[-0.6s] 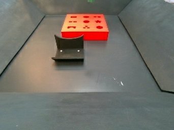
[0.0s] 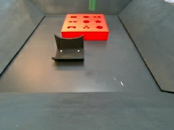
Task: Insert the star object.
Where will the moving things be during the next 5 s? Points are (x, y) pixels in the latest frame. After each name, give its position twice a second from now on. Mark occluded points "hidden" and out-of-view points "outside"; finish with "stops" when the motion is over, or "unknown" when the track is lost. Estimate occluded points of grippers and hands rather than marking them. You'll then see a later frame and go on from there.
green star peg: (92, 5) (93, 6) (93, 7) (94, 9) (96, 10) (98, 10) stops

